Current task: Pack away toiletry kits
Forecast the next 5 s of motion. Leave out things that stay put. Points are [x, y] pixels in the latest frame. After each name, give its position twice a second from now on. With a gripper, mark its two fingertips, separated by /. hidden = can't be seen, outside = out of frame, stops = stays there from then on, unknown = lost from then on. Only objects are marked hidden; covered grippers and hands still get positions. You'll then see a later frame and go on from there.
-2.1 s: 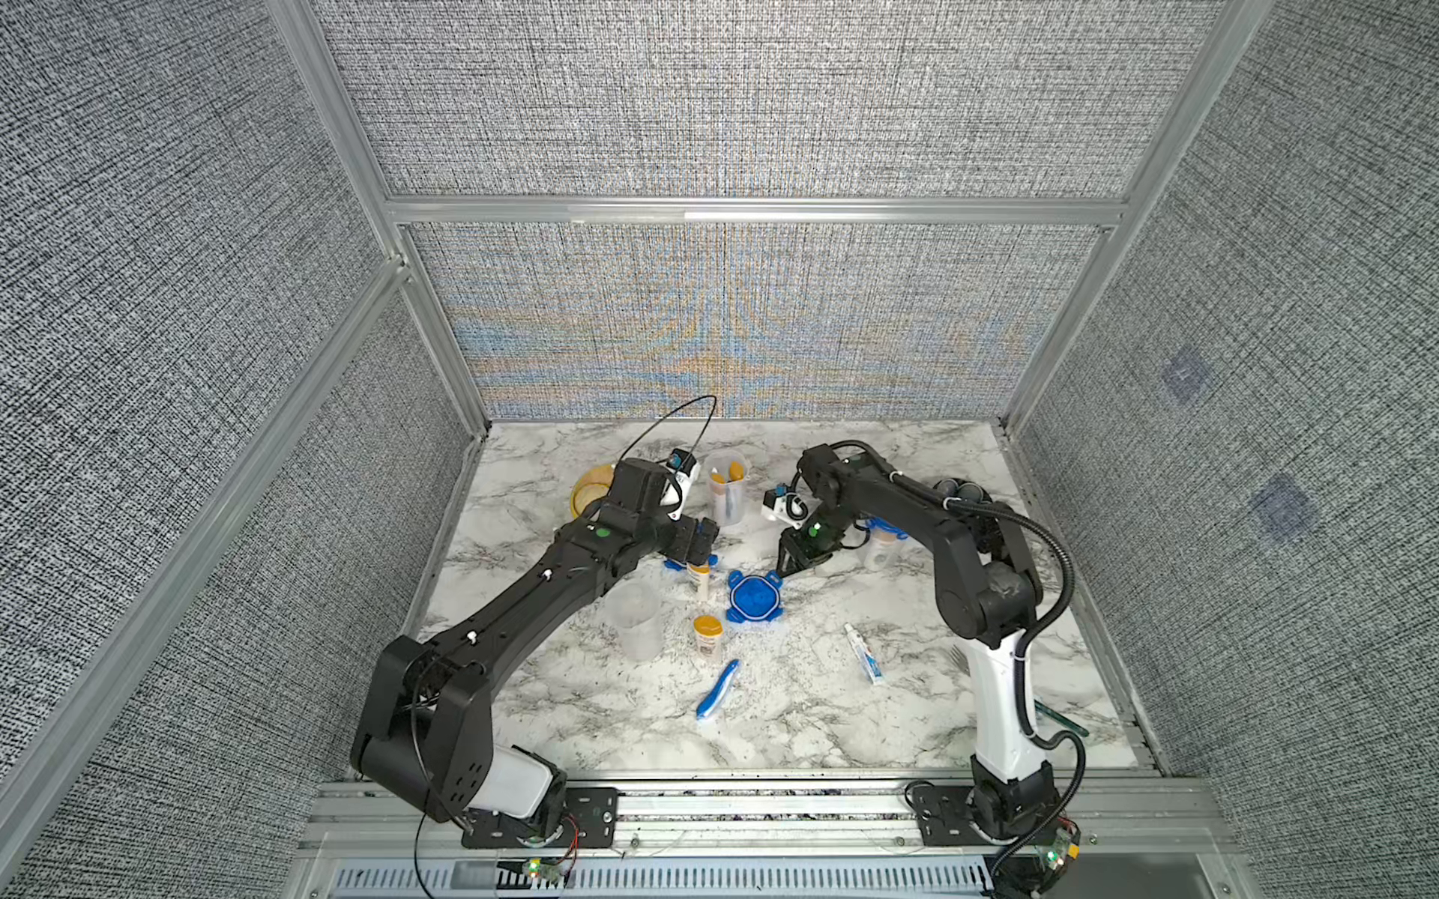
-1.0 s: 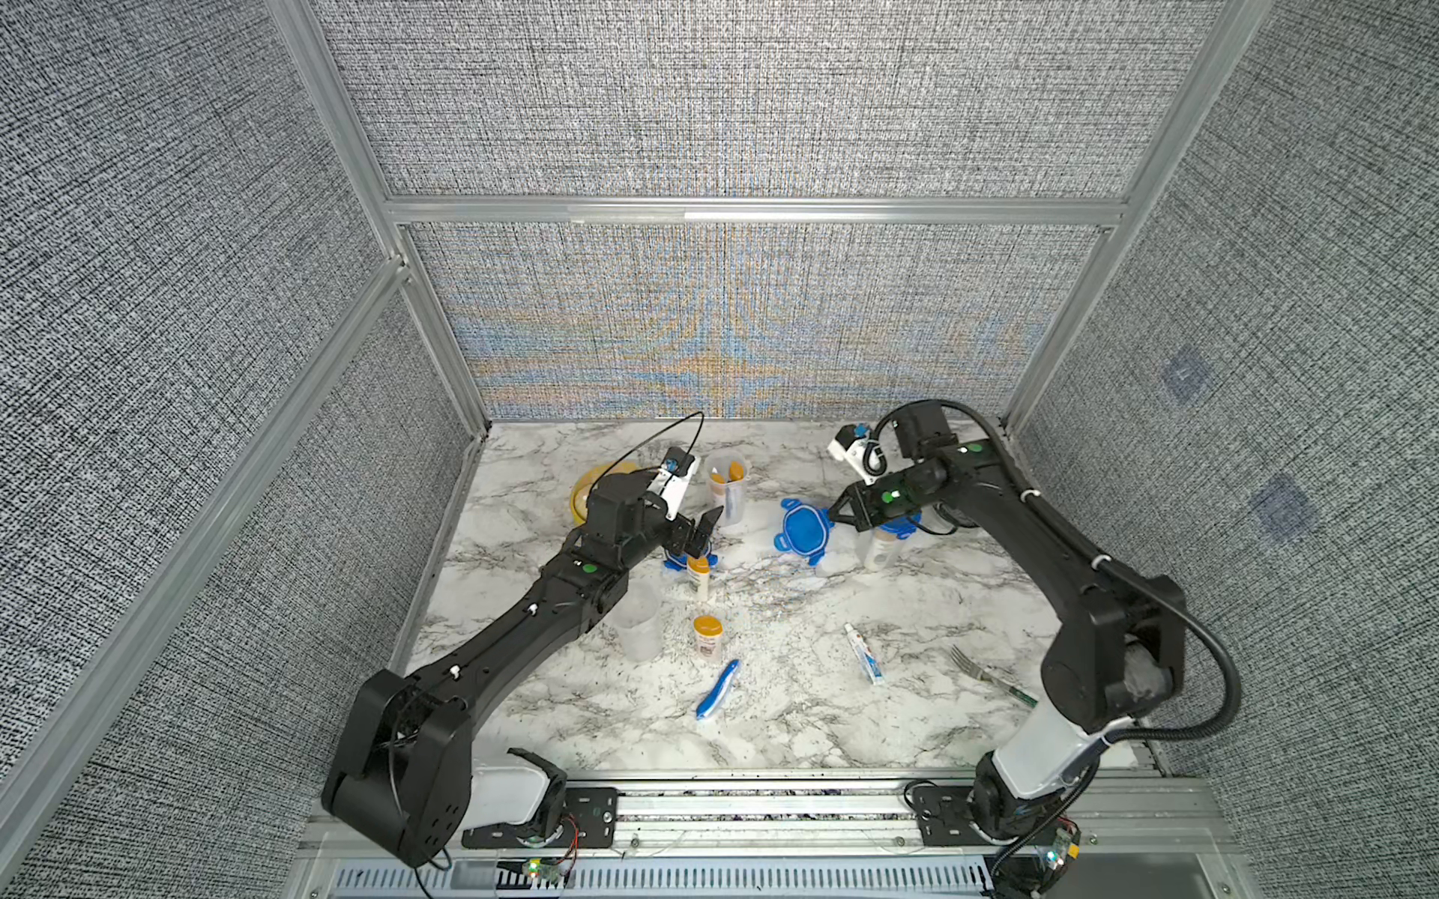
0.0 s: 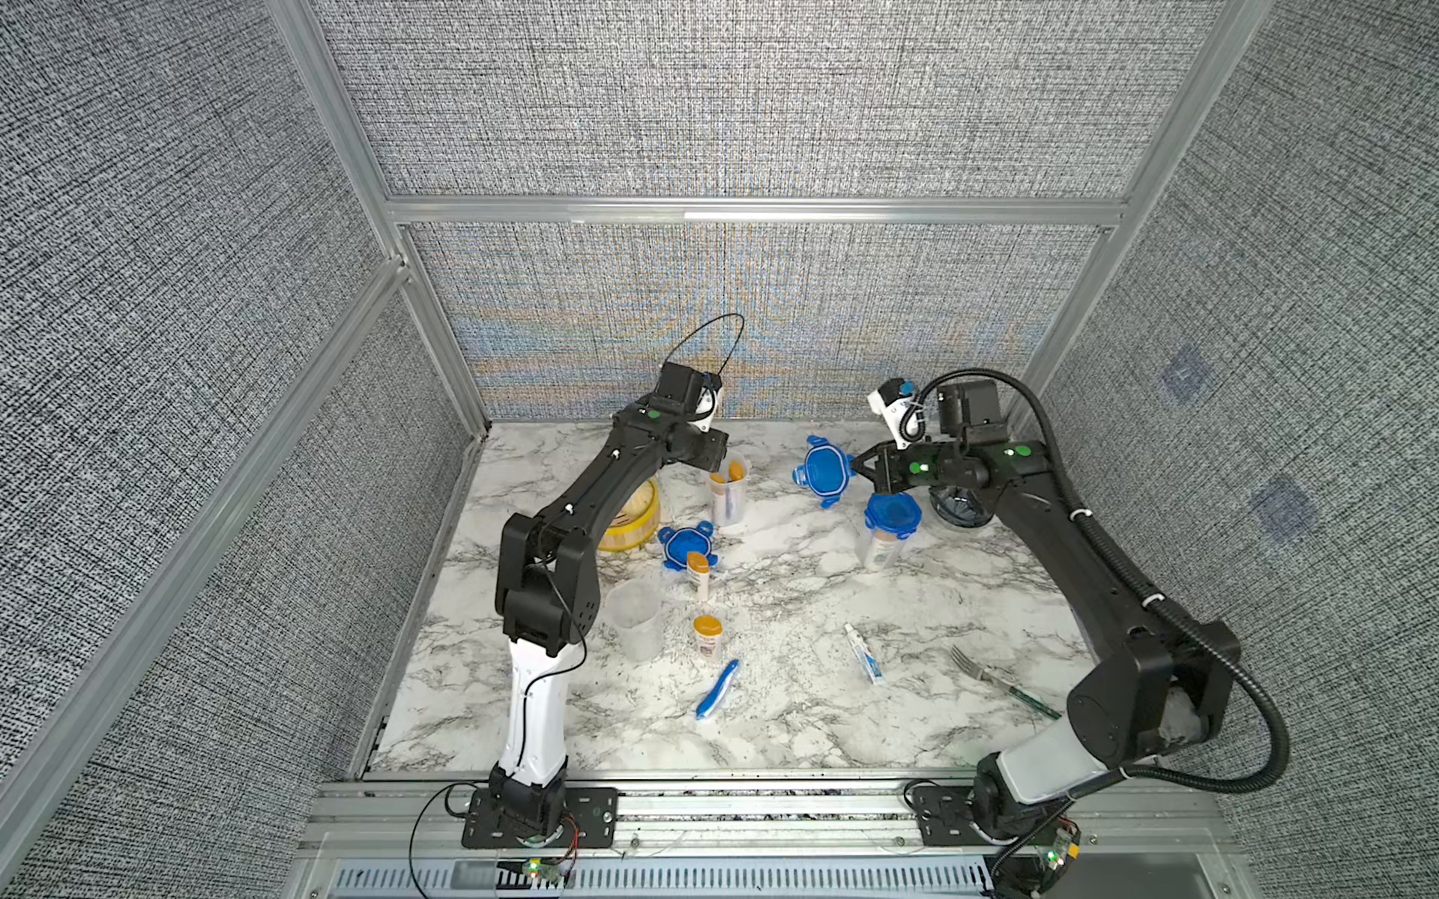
blue clip-on lid: [825, 470] [825, 470] [835, 476] [851, 487] [863, 500] [839, 491] [802, 479] [793, 477] [789, 473] [800, 470] [803, 474]
clear container packed with toiletries: [728, 494] [728, 494] [751, 516] [778, 550] [781, 584] stops
robot's left gripper: [695, 444]/[724, 453] [703, 457]/[720, 463] [724, 465]/[726, 466] [753, 525]/[755, 527] [740, 532]/[773, 556] [730, 495]/[768, 532] [754, 452]/[780, 486] [785, 478]/[787, 481] [768, 469]/[770, 474] [786, 461]/[788, 466] [790, 474]/[791, 479]
robot's right gripper: [853, 465]/[854, 464] [855, 465]/[857, 465] [859, 468]/[860, 467] [884, 488]/[886, 488] [895, 501]/[897, 501] [871, 487]/[872, 486] [840, 480]/[840, 479] [836, 471]/[838, 465] [843, 464]/[863, 471] [828, 470]/[832, 489] [816, 477]/[817, 483]

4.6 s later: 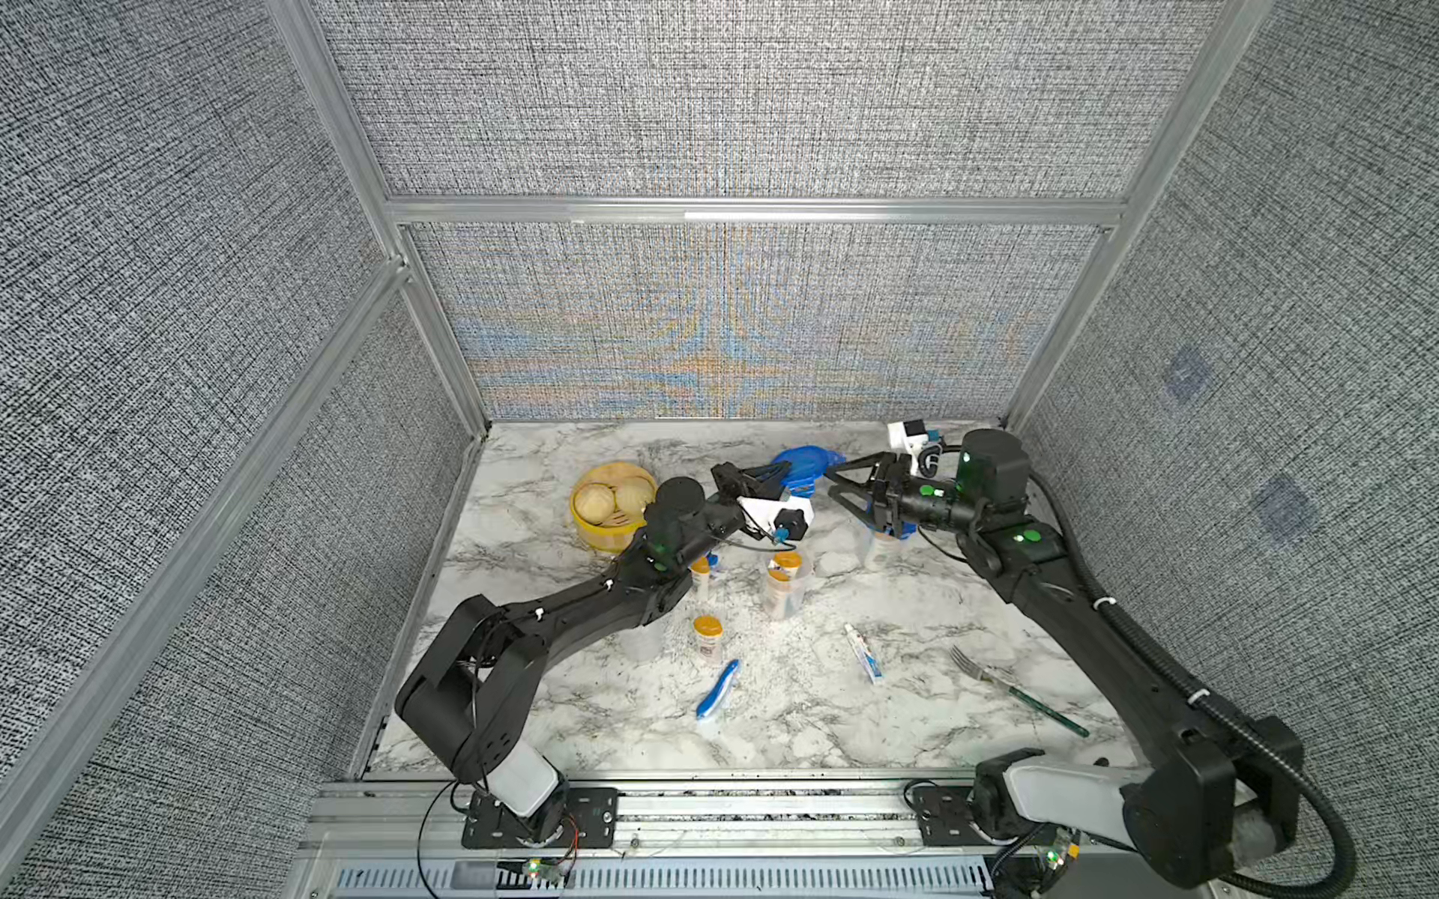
blue clip-on lid: [803, 470] [803, 476] [799, 501] [793, 541] [787, 551] stops
robot's left gripper: [787, 462]/[789, 467] [790, 476]/[790, 481] [742, 468]/[769, 513] [703, 486]/[754, 519] [711, 510]/[757, 538] [723, 519]/[764, 545] [728, 523]/[765, 549] [732, 524]/[766, 551] [732, 509]/[770, 536] [667, 532]/[711, 548] [666, 532]/[711, 551]
robot's right gripper: [826, 470]/[829, 489] [815, 480]/[816, 485] [835, 489]/[835, 492] [814, 549]/[815, 551] [807, 553]/[807, 555] [804, 555]/[804, 557] [804, 558]/[805, 560] [825, 544]/[839, 560] [826, 548]/[875, 555] [769, 556]/[826, 546] [756, 559]/[812, 547]

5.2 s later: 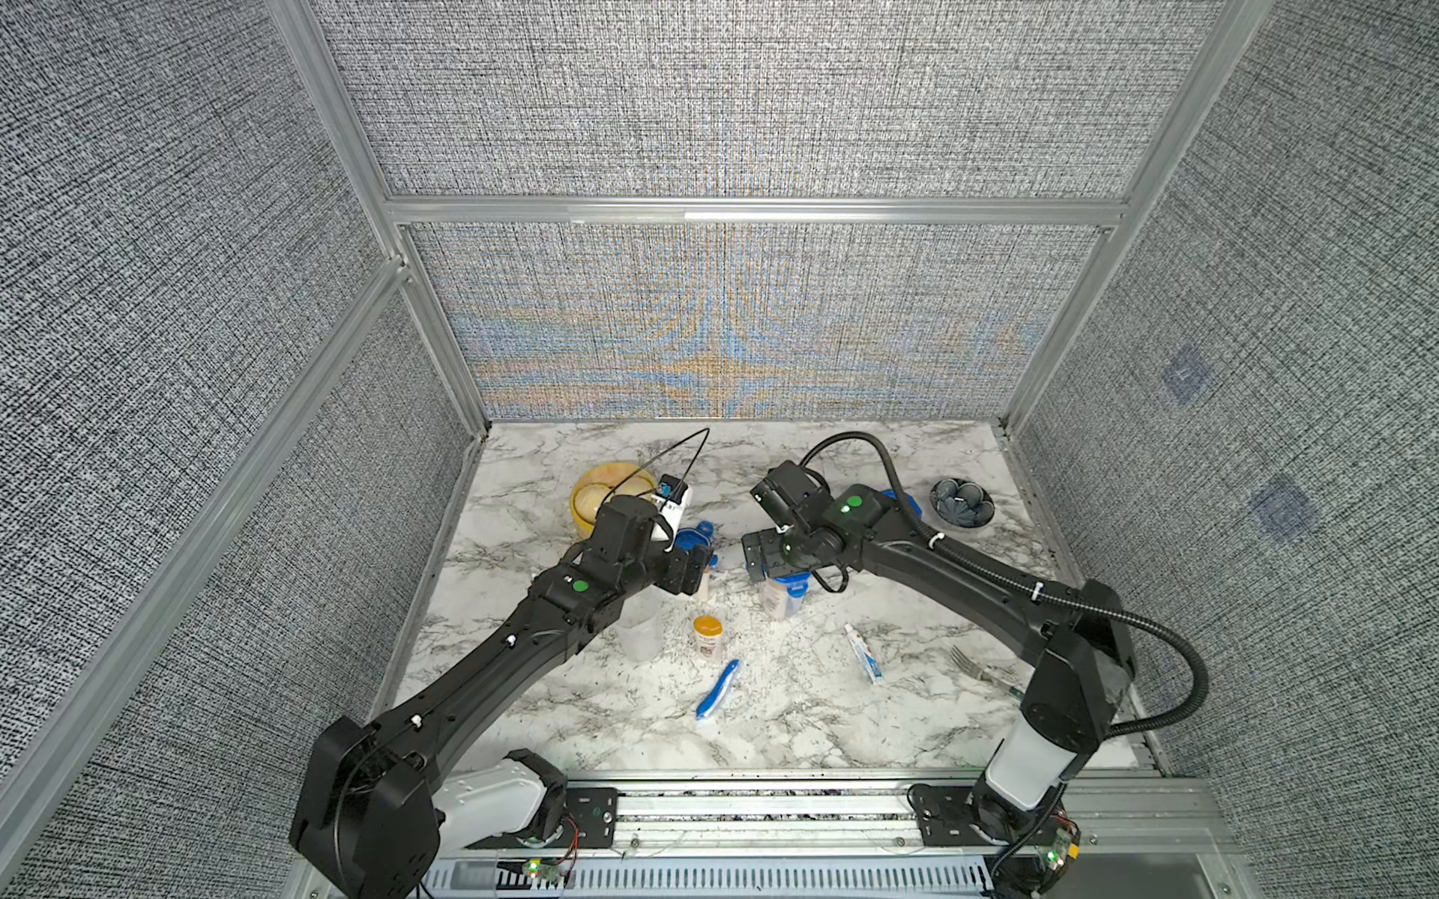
robot's left gripper: [665, 532]/[710, 551] [665, 532]/[709, 551] [664, 533]/[708, 552] [693, 513]/[738, 550] [775, 519]/[809, 568] [774, 528]/[804, 577] [776, 537]/[805, 584] [779, 543]/[801, 580] [786, 538]/[811, 577] [785, 538]/[811, 577] [755, 520]/[790, 565]
robot's right gripper: [754, 560]/[811, 547] [759, 562]/[816, 549] [762, 564]/[813, 554] [798, 533]/[856, 528] [881, 541]/[931, 555] [879, 540]/[922, 556] [883, 539]/[923, 556] [884, 539]/[923, 556] [889, 536]/[928, 553] [895, 534]/[935, 551] [843, 553]/[888, 551]

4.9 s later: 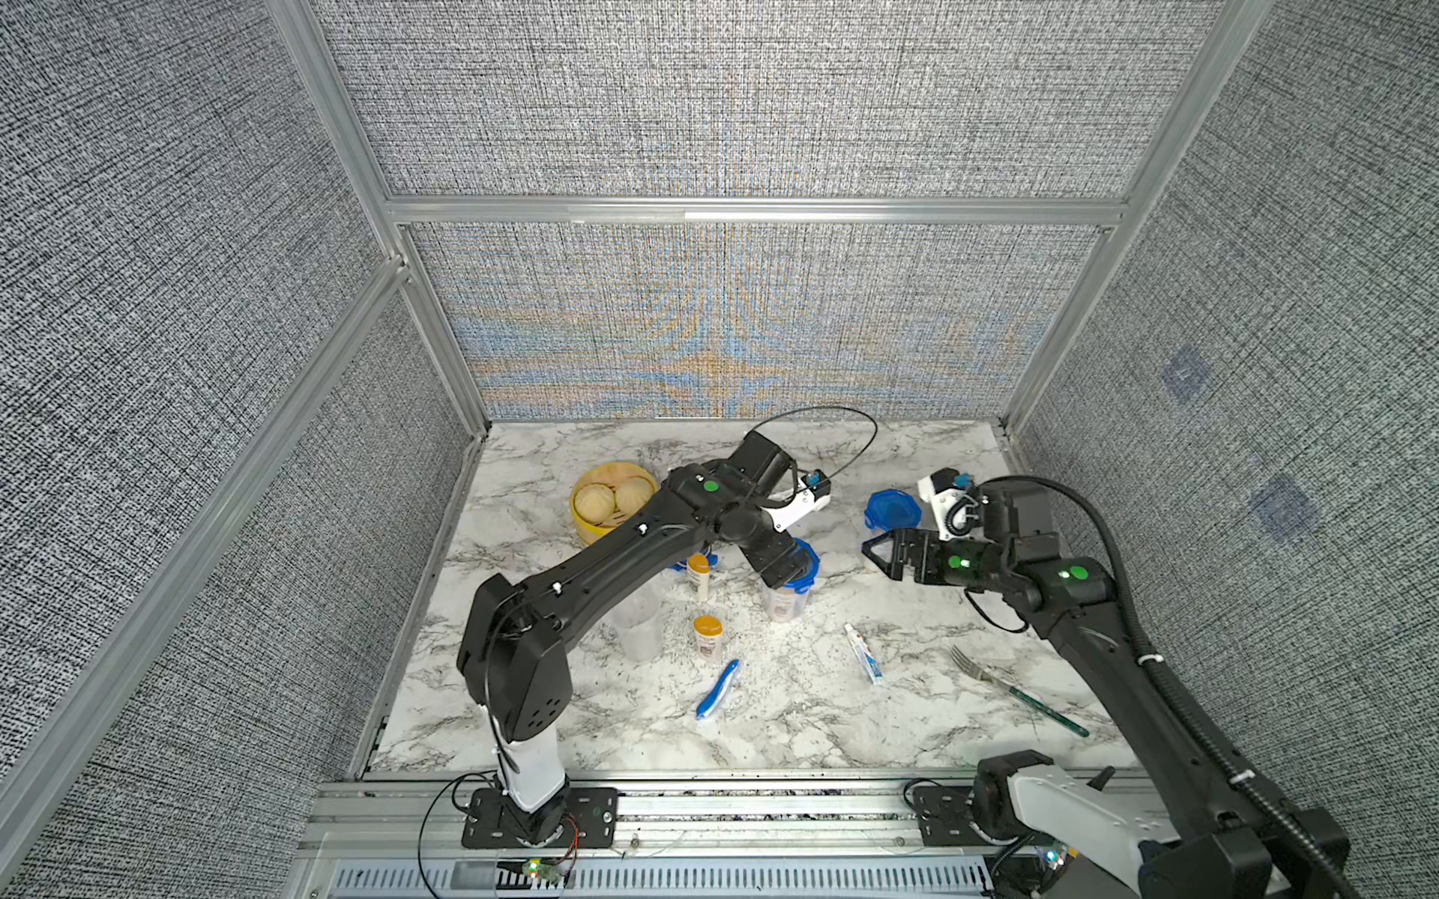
blue clip-on lid: [791, 562] [791, 563] [791, 564] [824, 559] [842, 563] stops
clear container packed with toiletries: [787, 584] [787, 586] [787, 588] [818, 582] [835, 587] stops
robot's left gripper: [768, 525]/[802, 571] [670, 538]/[719, 567] [650, 538]/[704, 560] [655, 533]/[706, 554] [667, 525]/[716, 545] [655, 518]/[707, 535] [577, 573]/[618, 572] [569, 615]/[607, 608] [575, 612]/[609, 603] [601, 602]/[624, 597] [619, 597]/[628, 595]
robot's right gripper: [864, 548]/[907, 552] [784, 569]/[834, 554] [763, 577]/[814, 561] [796, 567]/[845, 555] [816, 571]/[871, 564] [817, 541]/[871, 529] [740, 535]/[760, 518] [697, 575]/[712, 558] [690, 570]/[705, 556] [696, 568]/[704, 562] [706, 561]/[714, 554]

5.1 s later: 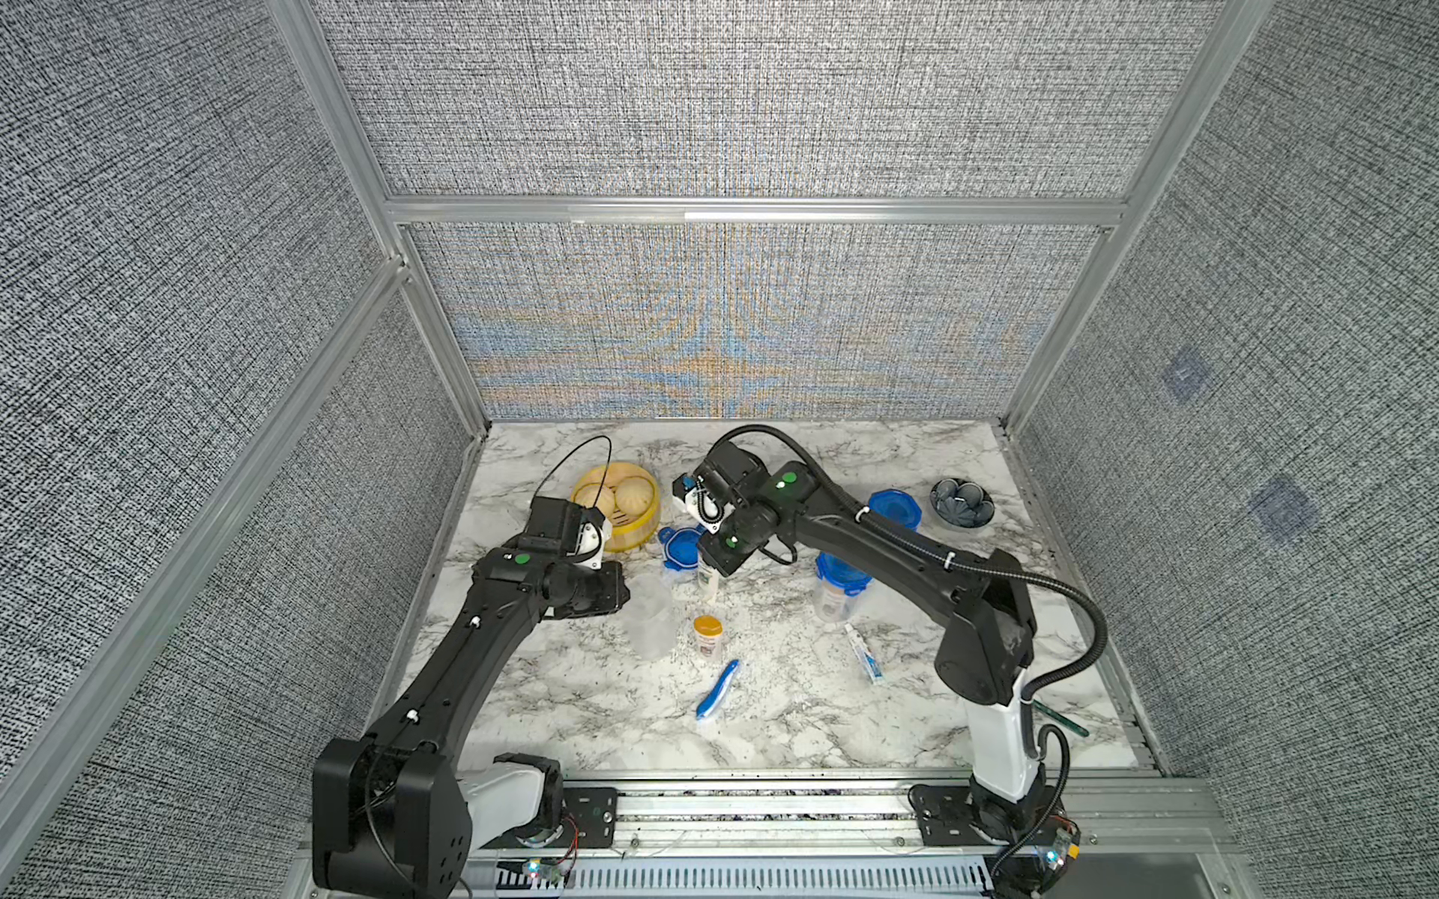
small white bottle with orange cap: [711, 575] [735, 542] [681, 546] [676, 576] [673, 596] stops
small pinkish bottle with orange cap: [708, 634] [708, 634] [708, 634] [708, 634] [708, 634] [708, 634] [708, 634] [710, 637] [715, 628] [698, 616] [680, 605]
robot's left gripper: [621, 597]/[629, 596] [640, 591]/[647, 591] [602, 576]/[641, 575] [590, 587]/[628, 584] [601, 593]/[635, 590] [611, 594]/[644, 590] [628, 590]/[657, 588] [629, 591]/[655, 589] [628, 588]/[653, 586] stops
robot's right gripper: [708, 560]/[716, 552] [733, 539]/[742, 531] [694, 541]/[701, 532] [667, 582]/[675, 573] [666, 596]/[675, 585] [667, 593]/[683, 576] [715, 626]/[733, 601] [698, 635]/[710, 617] [722, 608]/[729, 598] [709, 559]/[716, 550] [674, 565]/[682, 558]

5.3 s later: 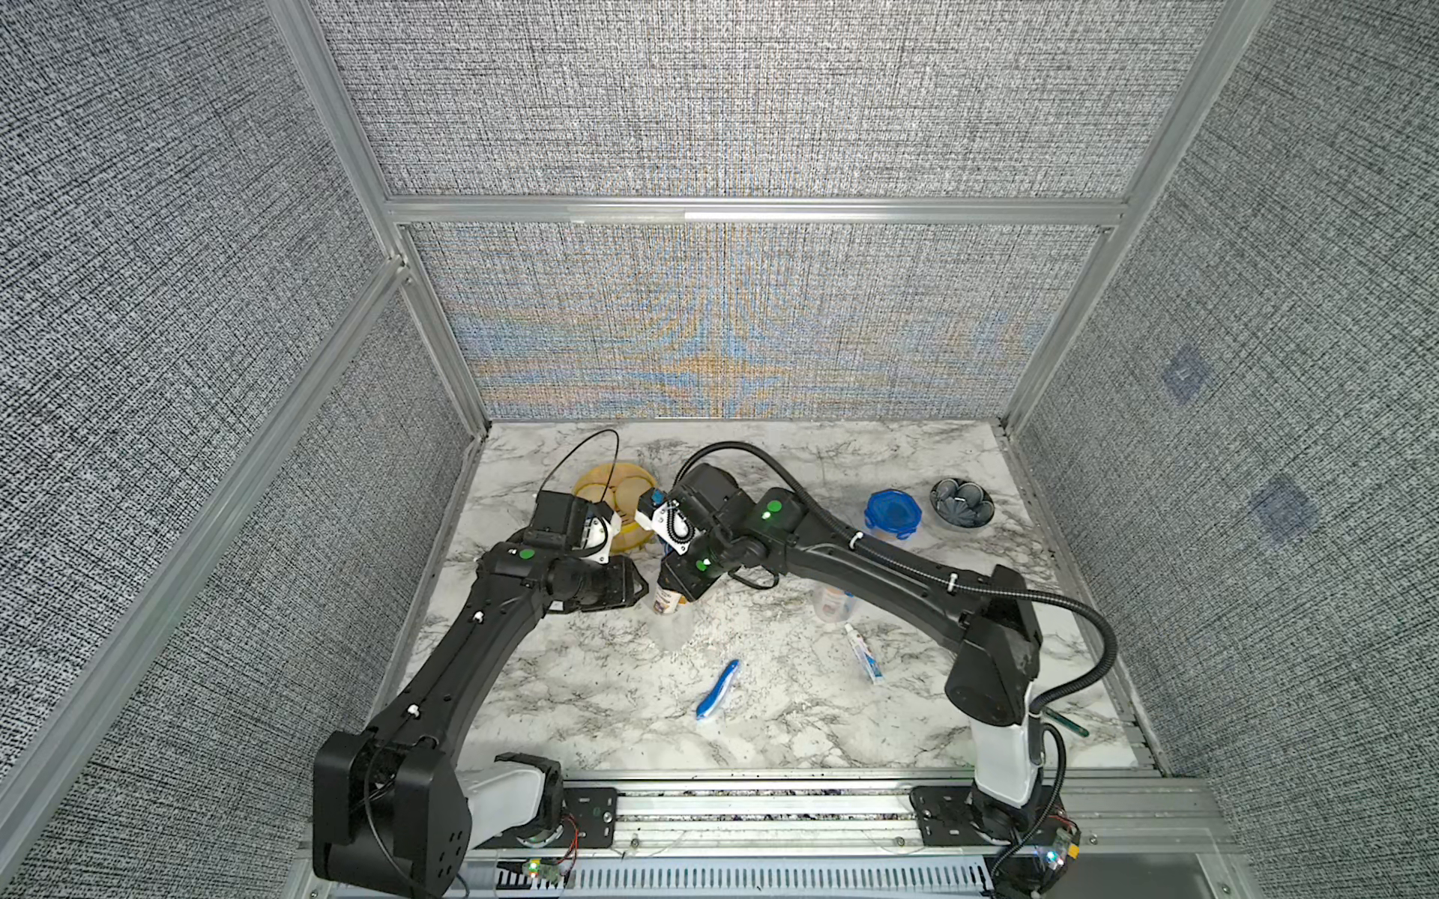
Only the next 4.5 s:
small toothpaste tube: [863, 654] [863, 654] [863, 654] [863, 654] [863, 654] [862, 654] [860, 651] [841, 631] [711, 555] [659, 570]
robot's left gripper: [624, 593]/[647, 589] [628, 596]/[649, 592] [627, 594]/[648, 591] [624, 573]/[649, 571] [700, 564]/[723, 569] [732, 564]/[754, 571] [731, 562]/[752, 569] [699, 551]/[722, 555] [617, 574]/[641, 572] [604, 582]/[628, 577]
robot's right gripper: [663, 582]/[672, 574] [653, 598]/[673, 580] [775, 582]/[796, 567] [889, 591]/[916, 591] [877, 657]/[898, 660] [860, 660]/[880, 664] [856, 663]/[865, 664] [852, 640]/[855, 640] [707, 558]/[709, 556] [655, 579]/[657, 577]

